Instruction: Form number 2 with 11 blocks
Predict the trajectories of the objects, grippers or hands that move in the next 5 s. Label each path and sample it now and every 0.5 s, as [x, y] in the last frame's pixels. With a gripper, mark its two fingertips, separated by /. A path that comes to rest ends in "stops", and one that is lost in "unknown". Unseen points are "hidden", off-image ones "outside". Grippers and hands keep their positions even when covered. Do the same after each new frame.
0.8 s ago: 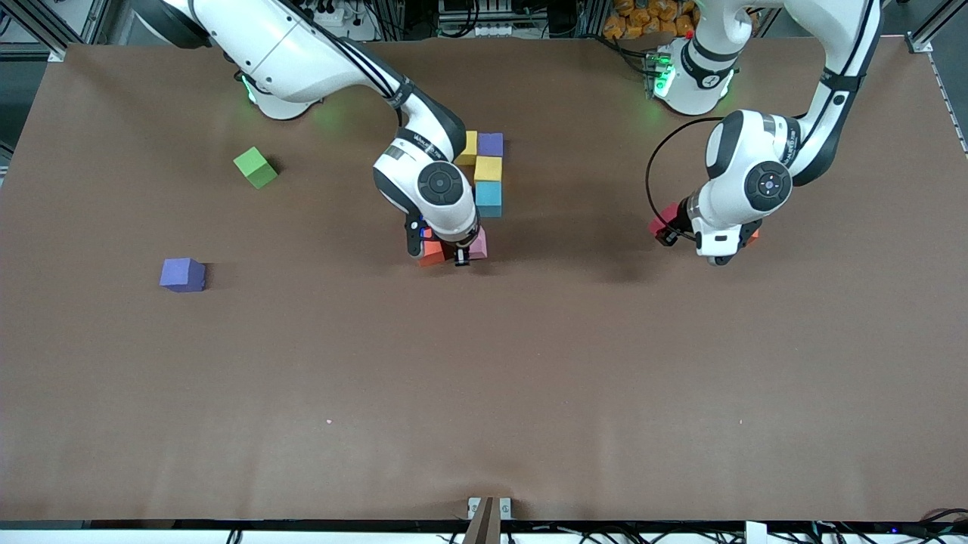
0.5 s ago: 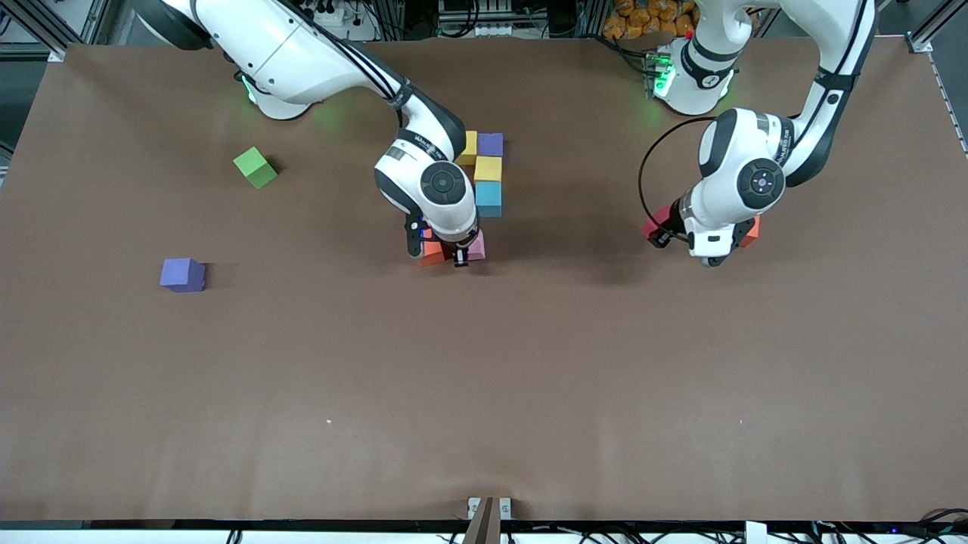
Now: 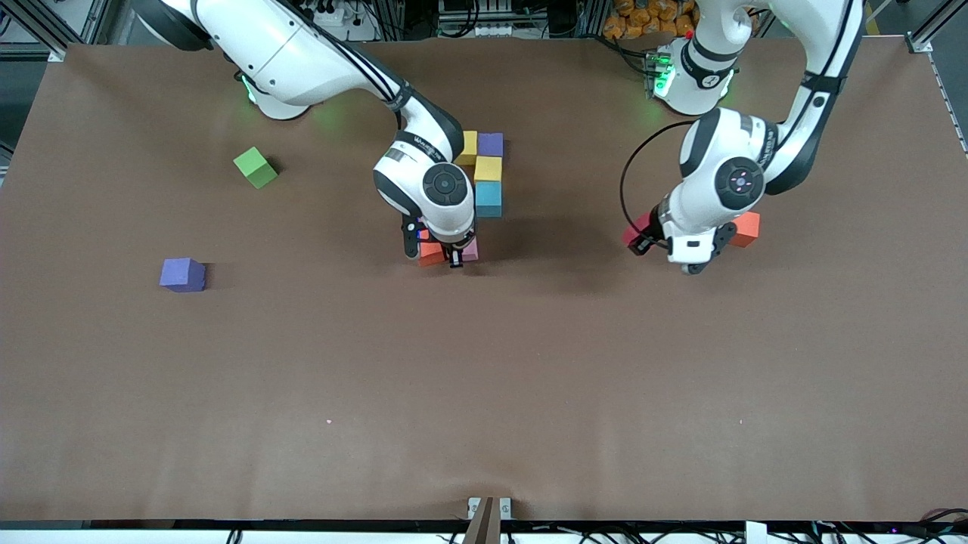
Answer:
red block: [643, 234] [604, 248] [577, 259] [569, 264] [569, 264] [569, 264] [567, 266] [554, 263] [525, 258] [508, 255] [492, 254]
robot's left gripper: [634, 246]/[651, 227] [591, 263]/[608, 244] [567, 272]/[580, 251] [565, 277]/[578, 254] [565, 276]/[577, 254] [564, 277]/[576, 255] [564, 278]/[576, 256] [551, 274]/[562, 250] [522, 269]/[526, 244] [498, 267]/[498, 242] [482, 264]/[482, 240]
robot's right gripper: [453, 236]/[456, 259] [450, 236]/[453, 259] [444, 236]/[446, 259] [441, 236]/[443, 259] [429, 236]/[432, 272] [437, 238]/[438, 276] [440, 231]/[441, 272] [400, 245]/[404, 290] [291, 270]/[301, 320] [222, 268]/[236, 316] [163, 242]/[191, 278]

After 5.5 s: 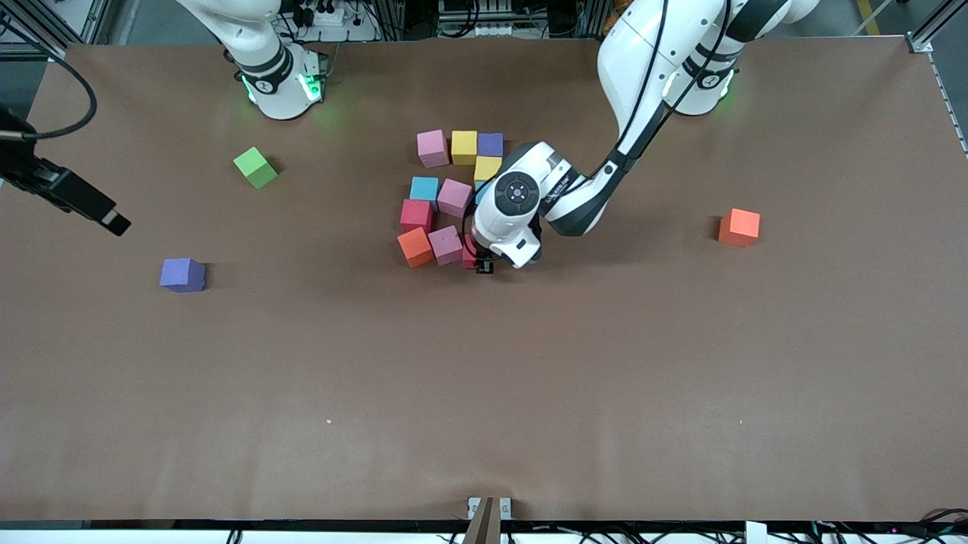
robot's left gripper: [477, 264]/[476, 240] [473, 272]/[470, 248] [470, 277]/[467, 244] [467, 275]/[464, 236] [486, 279]/[484, 238] [538, 306]/[538, 262] [620, 324]/[624, 276] [698, 306]/[720, 261] [778, 252]/[827, 224] [808, 205]/[870, 194] [810, 164]/[877, 162]
robot's right gripper: [80, 209]/[126, 231] [68, 201]/[117, 220] [69, 201]/[118, 219] [72, 201]/[121, 219] [76, 202]/[125, 220] [48, 207]/[101, 221] [46, 207]/[99, 221] [41, 206]/[95, 220] [11, 191]/[70, 203] outside/[54, 185] [25, 176]/[90, 173]

